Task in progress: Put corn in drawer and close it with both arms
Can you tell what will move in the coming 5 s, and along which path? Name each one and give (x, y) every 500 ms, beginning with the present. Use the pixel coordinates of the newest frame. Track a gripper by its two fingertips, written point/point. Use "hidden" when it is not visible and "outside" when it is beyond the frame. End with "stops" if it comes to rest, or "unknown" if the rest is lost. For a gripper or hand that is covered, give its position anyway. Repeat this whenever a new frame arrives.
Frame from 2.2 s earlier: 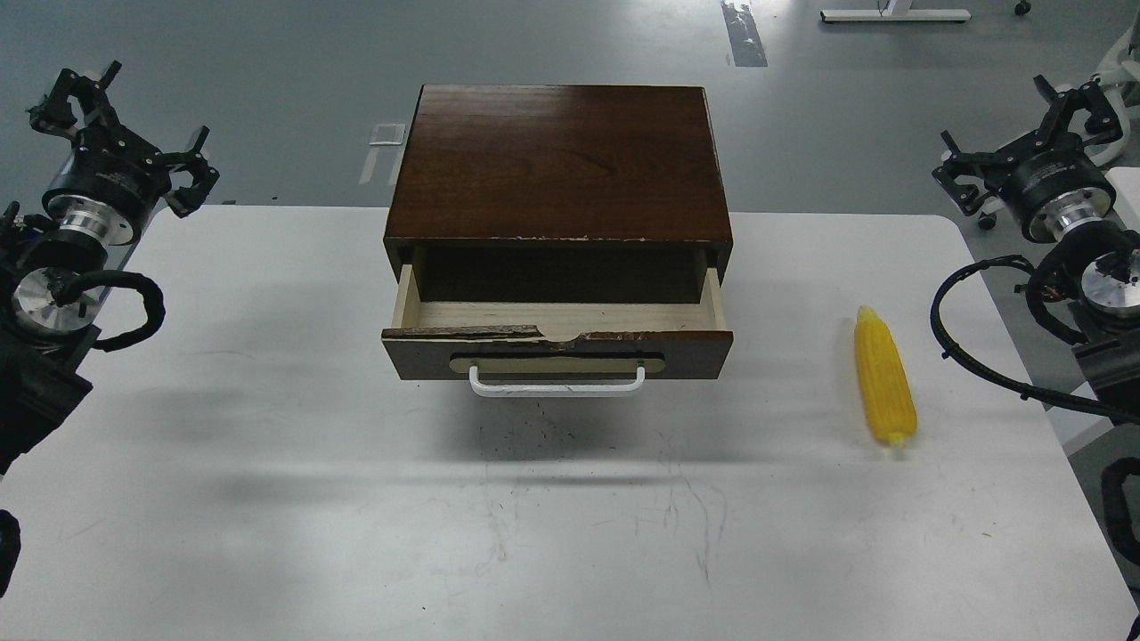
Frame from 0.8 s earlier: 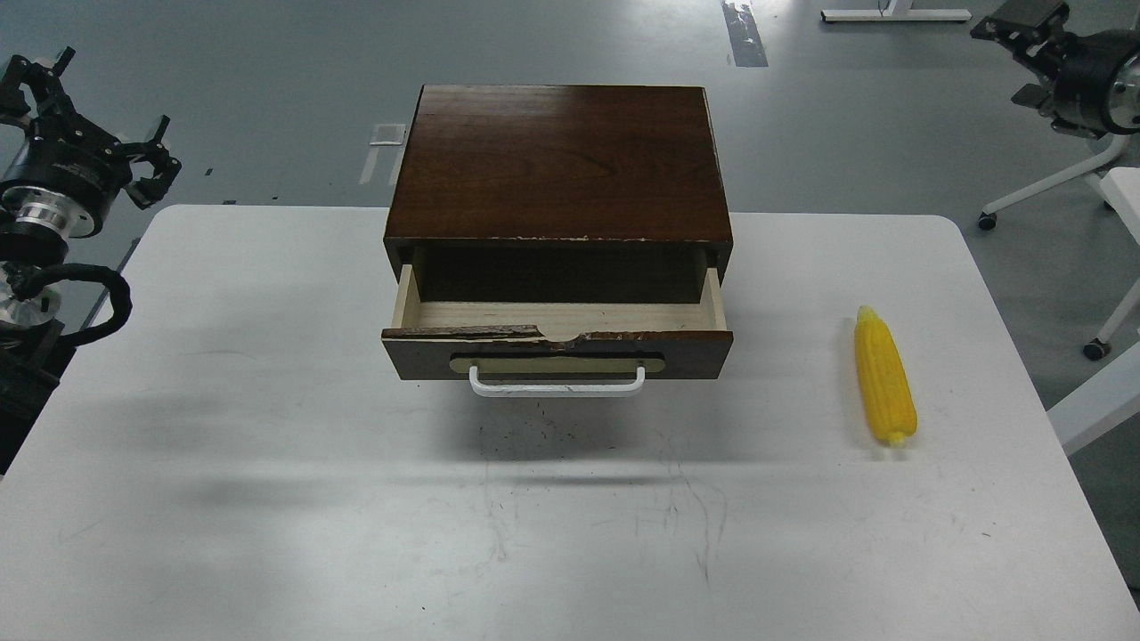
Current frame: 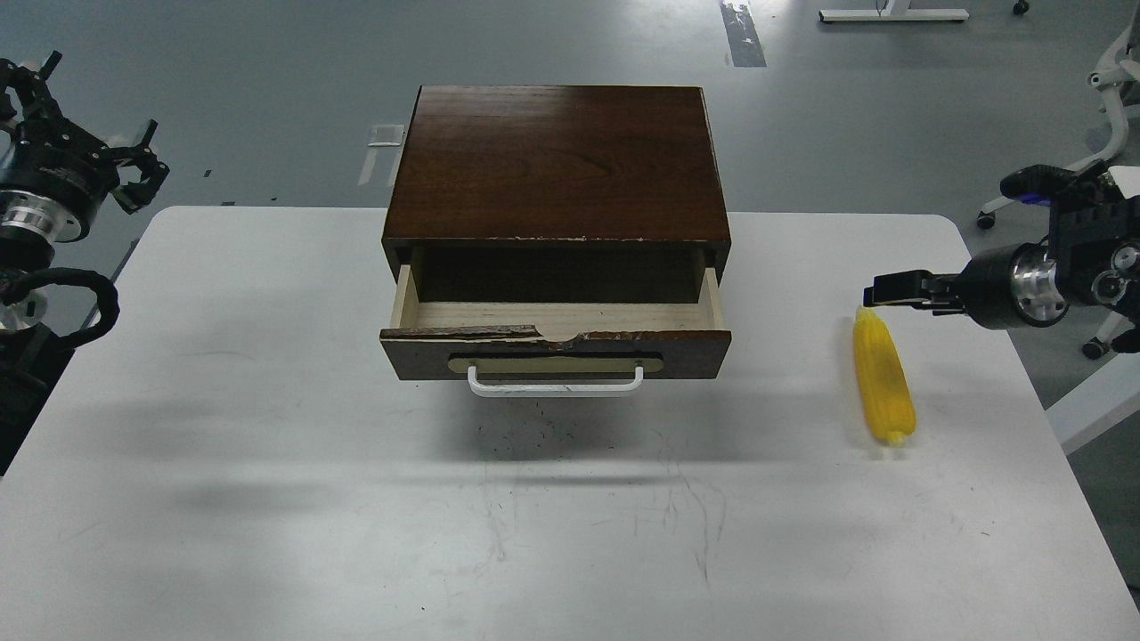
yellow corn cob: (883, 376) (883, 376) (817, 332) (691, 249) (566, 166) (537, 231) (538, 288) (530, 305) (538, 320) stops
robot's left gripper: (41, 56)/(133, 116) (28, 59)/(122, 119) (11, 57)/(106, 119) (17, 56)/(107, 121) (14, 53)/(101, 121) outside/(82, 122) outside/(84, 125) outside/(77, 106) outside outside (637, 5)/(604, 27)
robot's right gripper: (866, 302)/(929, 312) (862, 366)/(895, 369) (871, 345)/(881, 346) (801, 190)/(810, 188) (576, 173)/(580, 166) (556, 283)/(555, 273) (565, 330)/(562, 269) (536, 286)/(538, 196) (504, 18)/outside outside outside

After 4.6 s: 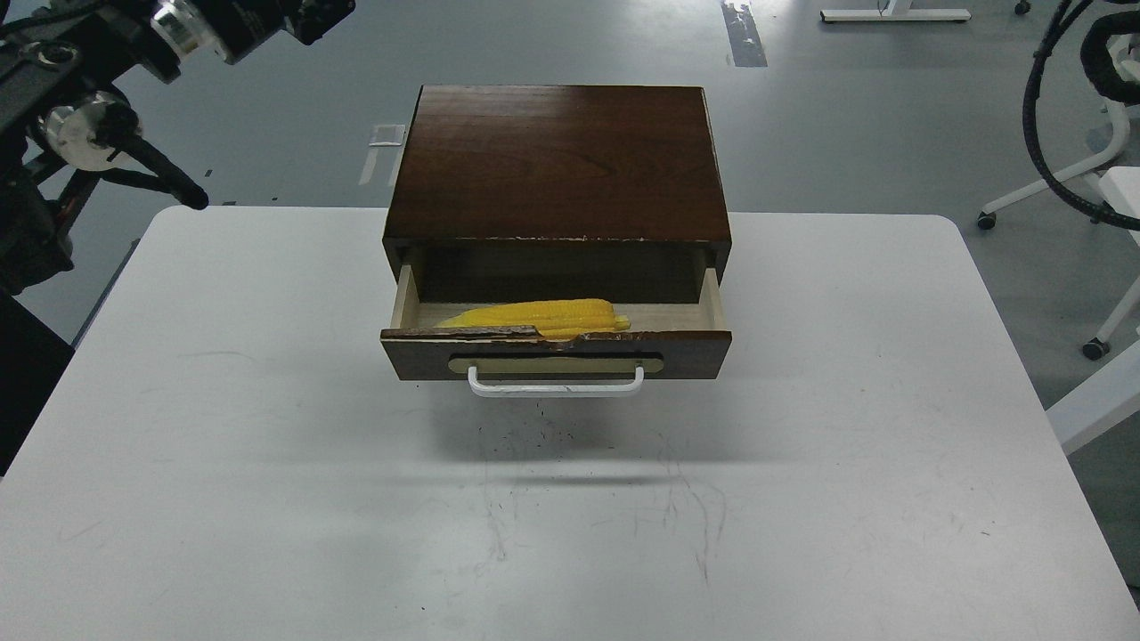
yellow corn cob: (538, 320) (538, 320) (538, 320) (538, 320) (538, 320) (538, 320) (537, 310) (536, 293) (533, 281) hidden hidden
wooden drawer with white handle: (558, 328) (558, 328) (558, 328) (558, 328) (558, 328) (558, 328) (556, 320) (555, 306) (554, 292) (556, 280) (558, 269)
robot's left gripper: outside (715, 108)/(684, 103) (676, 355)/(676, 355) (614, 393)/(614, 393) (576, 414)/(576, 414) (568, 407)/(568, 407) (557, 392)/(557, 392) (538, 367)/(538, 367) (524, 340)/(524, 340) (517, 326)/(517, 326) (507, 312)/(507, 312)
robot's right gripper: outside outside outside/(936, 52) (1028, 66)/(935, 124) (1040, 60)/(944, 117) (1052, 50)/(955, 108) (1051, 48)/(953, 106) (1046, 52)/(950, 111) (1043, 54)/(948, 113) (1052, 54)/(955, 112) (1053, 54)/(956, 111)

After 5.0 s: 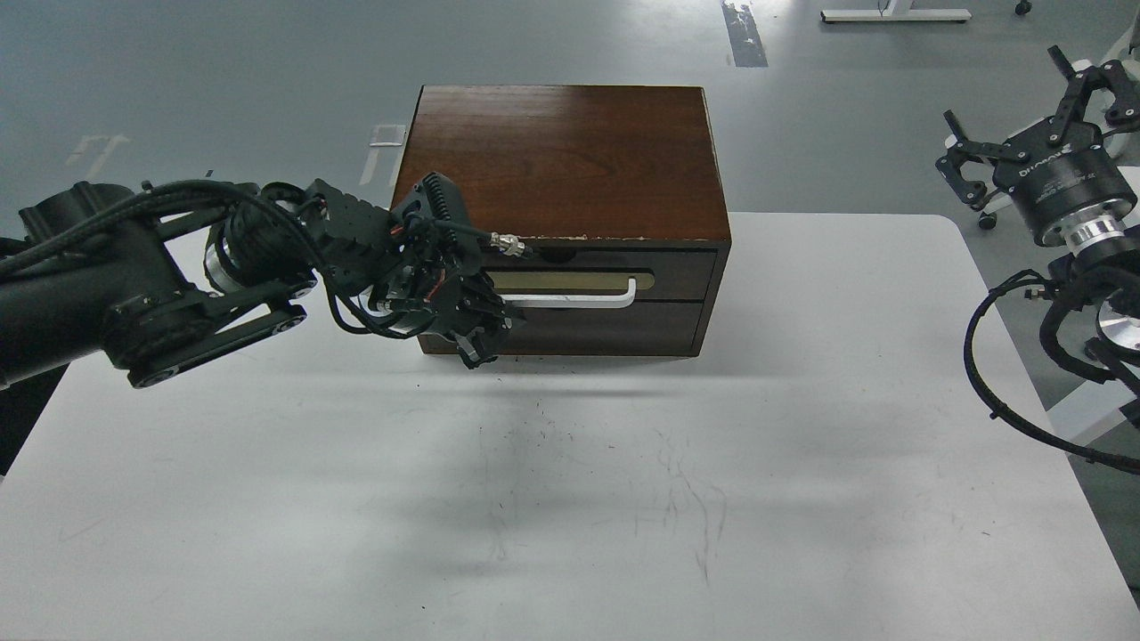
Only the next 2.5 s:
robot's left gripper: (507, 311)/(507, 311) (550, 336)/(550, 336) (631, 267)/(627, 263) outside (161, 4)/(239, 77) (184, 96)/(257, 153)
robot's right gripper: (1053, 54)/(956, 111) (1057, 55)/(960, 113) (1061, 45)/(962, 104) (1087, 33)/(984, 92) (1087, 46)/(984, 98) (995, 86)/(907, 133)

